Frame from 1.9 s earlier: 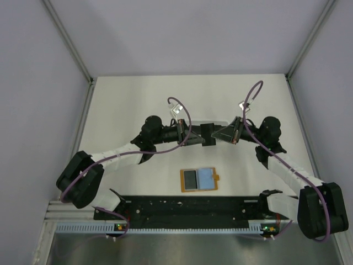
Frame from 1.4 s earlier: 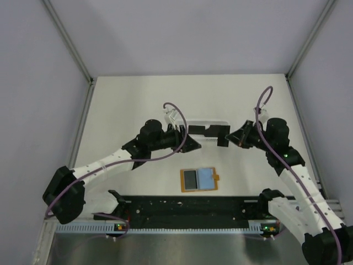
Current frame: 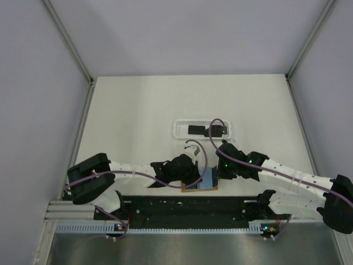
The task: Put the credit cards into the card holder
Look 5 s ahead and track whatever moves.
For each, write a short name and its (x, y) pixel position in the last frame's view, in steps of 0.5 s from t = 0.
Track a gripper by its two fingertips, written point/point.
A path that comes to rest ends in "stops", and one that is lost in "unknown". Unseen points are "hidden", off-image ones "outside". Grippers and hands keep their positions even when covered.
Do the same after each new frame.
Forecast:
black credit card: (215, 177) (217, 177) (217, 178) (216, 178) (216, 178) (215, 176) (213, 177) (210, 185) (208, 186) (206, 184) (198, 182)
robot's left gripper: (201, 179)/(201, 179) (205, 178)/(205, 178) (208, 180)/(208, 180) (201, 181)/(201, 181) (195, 182)/(195, 182) (192, 182)/(192, 182) (192, 182)/(192, 182) (193, 182)/(193, 182) (193, 182)/(193, 182) (193, 182)/(193, 182) (189, 175)/(189, 175)
robot's right gripper: (216, 176)/(216, 176) (219, 176)/(219, 176) (219, 178)/(219, 178) (219, 178)/(219, 178) (218, 178)/(218, 178) (222, 175)/(222, 175) (210, 179)/(210, 179) (212, 185)/(212, 185) (212, 186)/(212, 186) (207, 183)/(207, 183) (200, 181)/(200, 181)

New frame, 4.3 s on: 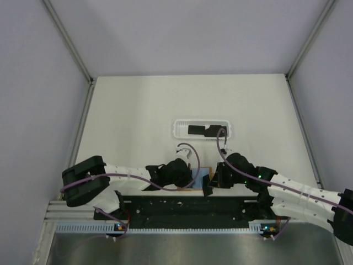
black credit card: (207, 185) (201, 182) (193, 181) (194, 173) (199, 174) (203, 177) (201, 178) stops
robot's left gripper: (193, 182)/(193, 182) (188, 181)/(188, 181) (181, 171)/(181, 171) (176, 175)/(176, 175) (171, 182)/(171, 182) (177, 187)/(177, 187) (176, 178)/(176, 178) (180, 180)/(180, 180) (177, 184)/(177, 184) (180, 184)/(180, 184) (180, 184)/(180, 184)
robot's right gripper: (209, 185)/(209, 185) (203, 182)/(203, 182) (195, 180)/(195, 180) (195, 174)/(195, 174) (204, 177)/(204, 177) (205, 176)/(205, 176) (205, 180)/(205, 180) (203, 176)/(203, 176) (202, 177)/(202, 177) (202, 179)/(202, 179) (203, 175)/(203, 175)

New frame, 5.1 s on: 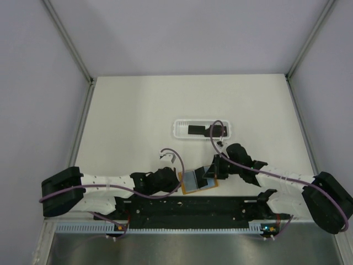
black credit card: (201, 178) (199, 178) (198, 178) (198, 178) (197, 179) (195, 179) (194, 180) (201, 178) stops
orange card holder: (198, 179) (198, 179) (198, 179) (198, 179) (198, 179) (198, 180) (200, 180) (206, 178) stops
robot's left gripper: (180, 184)/(180, 184) (180, 184)/(180, 184) (180, 184)/(180, 184) (180, 184)/(180, 184) (180, 184)/(180, 184) (180, 184)/(180, 184) (180, 184)/(180, 184) (180, 184)/(180, 184) (181, 184)/(181, 184) (185, 183)/(185, 183) (191, 182)/(191, 182)
robot's right gripper: (204, 176)/(204, 176) (202, 177)/(202, 177) (200, 177)/(200, 177) (200, 177)/(200, 177) (200, 177)/(200, 177) (198, 178)/(198, 178) (194, 179)/(197, 179) (199, 176)/(207, 176) (205, 172)/(213, 172) (212, 172)/(212, 172) (207, 174)/(207, 174)

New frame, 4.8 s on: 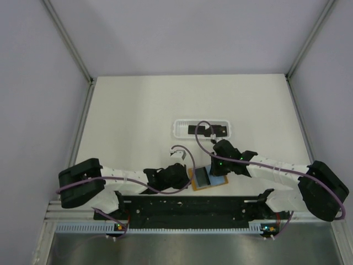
orange card holder: (208, 177) (209, 177) (210, 177) (210, 177) (210, 177) (206, 175) (202, 176) (200, 178) stops
robot's left gripper: (189, 182)/(189, 182) (193, 182)/(193, 182) (192, 182)/(192, 182) (192, 182)/(192, 182) (192, 182)/(192, 182) (192, 182)/(192, 182) (184, 184)/(184, 184) (171, 185)/(171, 185) (168, 184)/(168, 184) (168, 182)/(168, 182) (179, 173)/(179, 173)
robot's right gripper: (210, 173)/(210, 173) (205, 177)/(205, 177) (210, 165)/(220, 163) (220, 169)/(233, 167) (231, 166)/(231, 166) (218, 163)/(218, 163) (197, 174)/(197, 174) (190, 182)/(190, 182) (184, 182)/(189, 181) (197, 164)/(197, 164) (202, 177)/(202, 177)

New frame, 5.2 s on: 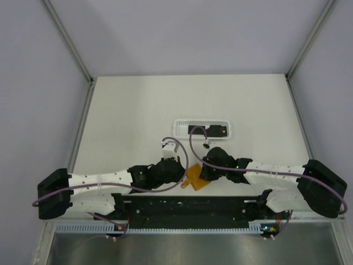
orange card holder: (198, 177) (197, 177) (197, 178) (196, 179) (194, 180) stops
robot's left gripper: (185, 171)/(185, 171) (193, 174)/(193, 174) (193, 176)/(193, 176) (192, 177)/(192, 177) (187, 178)/(187, 178) (185, 180)/(185, 180) (183, 181)/(183, 181) (184, 182)/(184, 182) (184, 182)/(184, 182) (184, 185)/(184, 185) (184, 189)/(184, 189)
robot's right gripper: (200, 177)/(200, 177) (198, 177)/(198, 177) (198, 175)/(208, 173) (202, 177)/(212, 177) (199, 177)/(209, 176) (198, 176)/(207, 175) (196, 176)/(206, 175) stops

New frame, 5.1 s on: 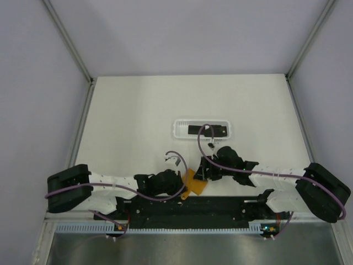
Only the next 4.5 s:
orange card holder: (195, 182) (200, 174) (217, 167) (207, 175) (207, 175) (207, 175) (207, 175) (207, 175) (203, 174) (202, 174)
robot's left gripper: (186, 189)/(186, 189) (186, 188)/(186, 188) (173, 182)/(173, 182) (171, 183)/(171, 183) (178, 174)/(178, 174) (188, 169)/(188, 169) (189, 169)/(189, 169) (190, 170)/(190, 170) (191, 171)/(191, 171) (193, 172)/(193, 172)
robot's right gripper: (195, 177)/(203, 176) (201, 179)/(201, 179) (223, 160)/(223, 160) (196, 179)/(207, 174) (211, 166)/(223, 166) (221, 174)/(229, 174) (219, 173)/(220, 173) (216, 172)/(216, 172) (210, 171)/(210, 171) (205, 169)/(205, 169)

